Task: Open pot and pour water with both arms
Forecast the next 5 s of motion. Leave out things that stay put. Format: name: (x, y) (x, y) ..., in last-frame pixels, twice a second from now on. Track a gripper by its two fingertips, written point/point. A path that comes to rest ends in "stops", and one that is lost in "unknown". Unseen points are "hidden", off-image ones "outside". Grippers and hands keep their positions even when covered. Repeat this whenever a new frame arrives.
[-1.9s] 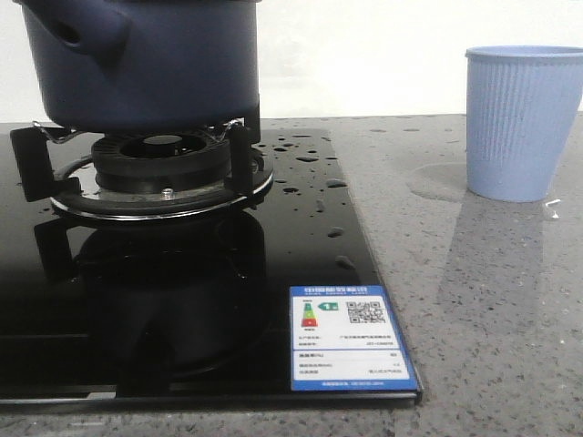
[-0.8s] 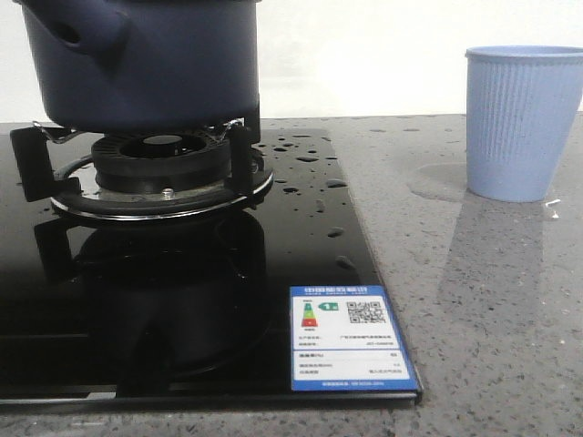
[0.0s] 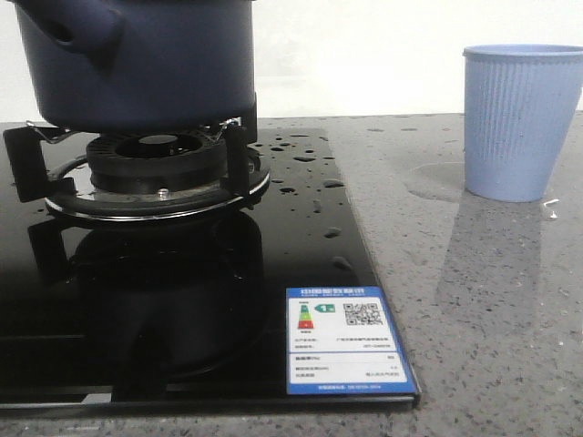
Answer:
right black gripper: outside outside outside outside outside outside outside (513, 62)/(581, 55) (482, 94)/(574, 86) (476, 97)/(569, 91) (470, 100)/(565, 96)

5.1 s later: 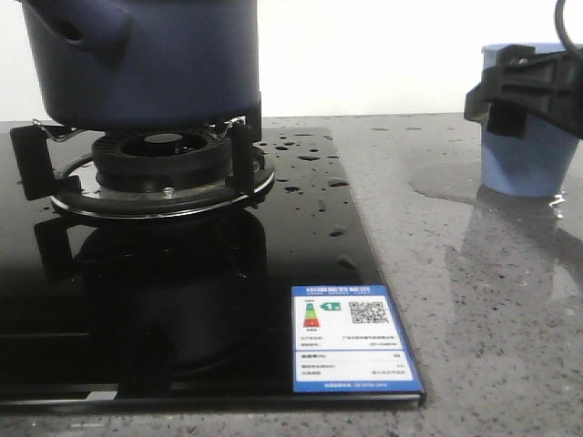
light blue ribbed cup: (533, 118) (515, 95) (468, 1) hidden hidden hidden hidden hidden hidden hidden hidden

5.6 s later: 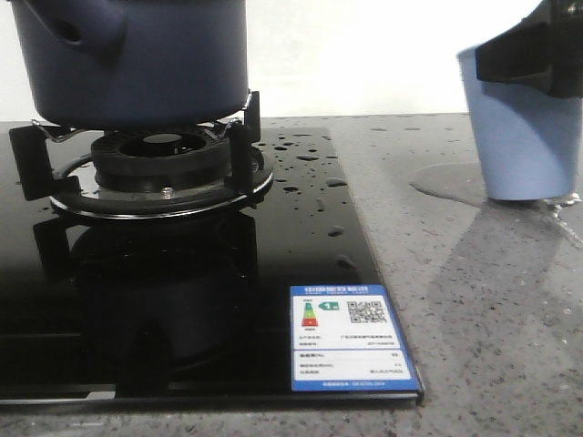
light blue ribbed cup: (526, 120) (532, 136) stops

